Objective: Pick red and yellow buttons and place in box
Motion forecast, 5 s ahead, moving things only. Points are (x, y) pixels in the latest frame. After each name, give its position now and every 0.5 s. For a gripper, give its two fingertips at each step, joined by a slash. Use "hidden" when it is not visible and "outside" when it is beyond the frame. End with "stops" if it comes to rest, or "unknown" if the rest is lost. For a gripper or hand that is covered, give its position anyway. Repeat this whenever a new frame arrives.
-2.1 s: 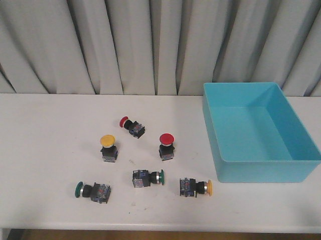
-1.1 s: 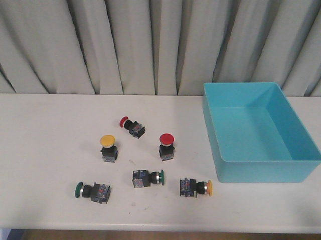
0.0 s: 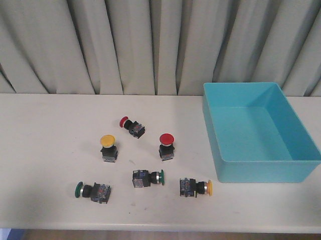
red mushroom push button: (167, 146) (167, 146) (167, 146) (167, 146) (167, 147) (167, 147) (166, 141) (163, 132) (144, 120) (128, 147) (160, 162)
robot's left gripper: outside outside (13, 142)/(39, 158) (112, 124)/(127, 141) (154, 128)/(163, 145) (166, 134)/(173, 150) (168, 140)/(173, 151) (165, 122)/(171, 132) (137, 110)/(147, 120) (118, 136)/(127, 148) (166, 149)/(167, 170)
robot's right gripper: outside outside outside outside outside outside outside outside (319, 195)/outside (277, 196)/(303, 187) (217, 189)/(226, 163)

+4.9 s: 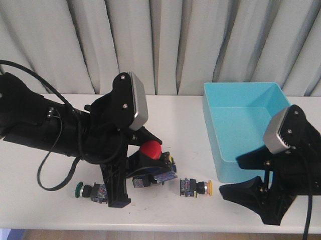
red mushroom push button: (159, 161) (166, 164) (170, 166) (171, 163) (203, 145) (256, 116) (259, 126) (253, 142) (251, 146) stops
robot's left gripper: (159, 148)/(163, 167) (172, 152)/(172, 174) (174, 152)/(173, 175) (174, 152)/(174, 176) (164, 131)/(167, 166) (148, 137)/(152, 168) (148, 138)/(152, 168) (148, 138)/(152, 168) (128, 138)/(136, 164) (68, 132)/(90, 146) (95, 135)/(115, 143)
robot's right gripper: (225, 189)/(236, 167) (177, 197)/(181, 164) (173, 189)/(176, 162) (173, 185)/(175, 169) (182, 176)/(185, 159) (250, 128)/(261, 123) (255, 146)/(264, 145) (248, 156)/(261, 155) (249, 121)/(266, 118) (242, 157)/(261, 148) (250, 176)/(269, 165)

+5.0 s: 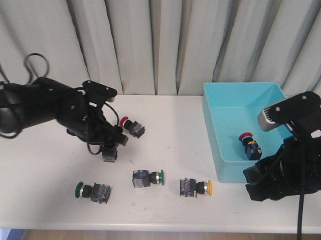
yellow mushroom push button: (109, 149) (109, 149) (110, 146) (105, 133) (123, 150) (152, 170) (157, 172) (159, 170) (159, 170) (159, 169) (193, 149)
robot's left gripper: (95, 135)/(116, 143) (107, 142)/(125, 148) (109, 144)/(120, 147) (92, 116)/(104, 122) (100, 145)/(109, 156) (159, 157)/(160, 175) (165, 161)/(163, 181) (167, 158)/(166, 178) (168, 158)/(167, 179) (168, 155)/(166, 184) (144, 145)/(147, 174)
robot's right gripper: (250, 175)/(269, 165) (249, 173)/(268, 164) (249, 173)/(268, 164) (249, 173)/(268, 164) (249, 173)/(268, 164) (222, 189)/(237, 164) (170, 195)/(173, 162) (167, 194)/(169, 164) (164, 192)/(165, 172) (164, 193)/(165, 172) (200, 173)/(204, 154)

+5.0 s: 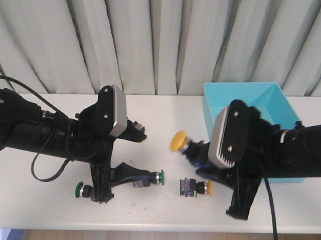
yellow mushroom push button: (193, 149) (243, 123) (253, 115) (242, 119) (243, 124) stops
robot's left gripper: (144, 145)/(147, 174) (124, 133)/(131, 158) (125, 139)/(132, 165) (126, 146)/(132, 173) (123, 145)/(130, 171) (54, 132)/(75, 150) (7, 169)/(36, 181) (23, 162)/(45, 171) (35, 165)/(35, 165) (35, 165)/(35, 165) (6, 169)/(6, 169)
robot's right gripper: (199, 173)/(203, 154) (268, 132)/(282, 129) (243, 125)/(255, 123) (238, 131)/(249, 128) (243, 116)/(257, 113) (267, 96)/(283, 94) (305, 165)/outside outside outside stops

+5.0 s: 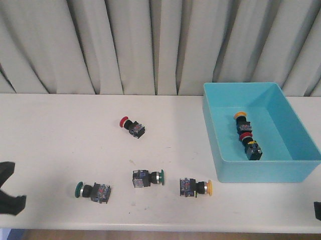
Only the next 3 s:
robot's left gripper: (7, 169)/(7, 169) outside outside outside stops

